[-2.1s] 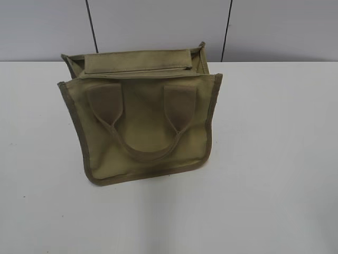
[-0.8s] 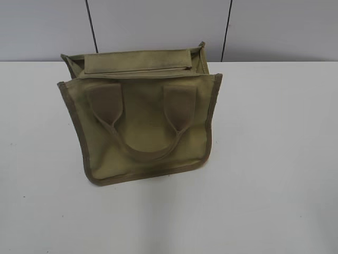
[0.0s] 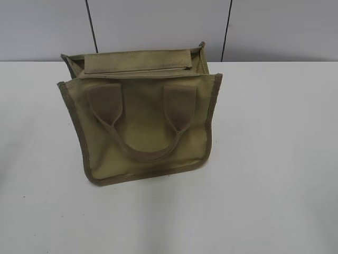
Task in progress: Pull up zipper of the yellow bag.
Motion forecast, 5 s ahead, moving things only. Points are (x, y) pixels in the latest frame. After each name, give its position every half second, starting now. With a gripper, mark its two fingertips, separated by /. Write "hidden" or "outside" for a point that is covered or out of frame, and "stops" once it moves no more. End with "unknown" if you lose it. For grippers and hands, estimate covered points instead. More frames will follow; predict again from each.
robot's left gripper: outside outside/(5, 64) (63, 122)/(76, 128) (85, 115)/(93, 120) (93, 122)/(98, 126) (92, 118)/(100, 124) (93, 114)/(100, 120) (96, 116)/(96, 117) (58, 75)/(58, 76) (30, 53)/(30, 53) (31, 50)/(31, 50)

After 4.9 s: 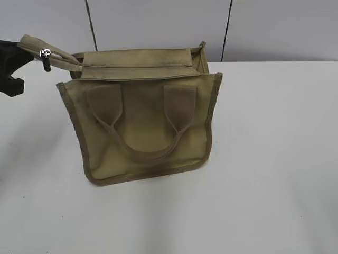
robot's right gripper: outside outside outside (66, 29)/(106, 20) (43, 73)/(81, 64) (41, 73)/(70, 67) (34, 63)/(61, 56) (37, 72)/(55, 67) (29, 78)/(46, 73) (36, 79)/(61, 75) (34, 75)/(60, 71)

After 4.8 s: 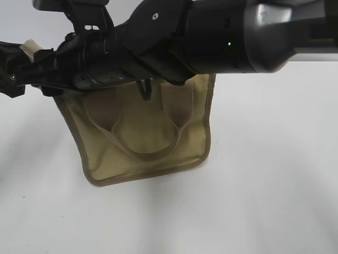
robot's left gripper: (32, 53)/(33, 53) (32, 53)/(33, 53) (33, 53)/(33, 53) (33, 53)/(33, 53) (33, 53)/(33, 53) (33, 53)/(33, 53) (33, 52)/(33, 53) (34, 51)/(34, 51) (32, 46)/(33, 46) (35, 51)/(35, 51) (37, 48)/(37, 49)
robot's right gripper: (33, 80)/(58, 76) (43, 52)/(68, 49) (21, 70)/(48, 69) (31, 83)/(56, 81) (45, 73)/(66, 70) (39, 69)/(58, 67) (45, 65)/(64, 65) (48, 65)/(61, 65) (46, 65)/(62, 66) (41, 73)/(62, 75) (42, 68)/(60, 72)

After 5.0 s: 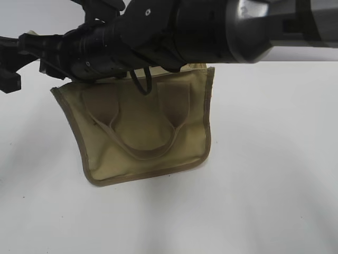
yellow canvas bag: (136, 113) (138, 113) (139, 114) (142, 114) (145, 112) (146, 112) (142, 115) stops
robot's left gripper: (37, 48)/(37, 48) (38, 46)/(38, 47) (27, 57)/(28, 57) (27, 62)/(28, 62) (31, 70)/(32, 70) (22, 74)/(30, 78) outside/(21, 112) (3, 139)/(30, 147) outside outside outside
robot's right gripper: (43, 67)/(59, 71) (50, 69)/(50, 69) (64, 67)/(64, 67) (121, 73)/(121, 73) (184, 74)/(184, 74) (194, 66)/(210, 70) (224, 28)/(249, 24) (281, 72)/(310, 57) outside outside outside

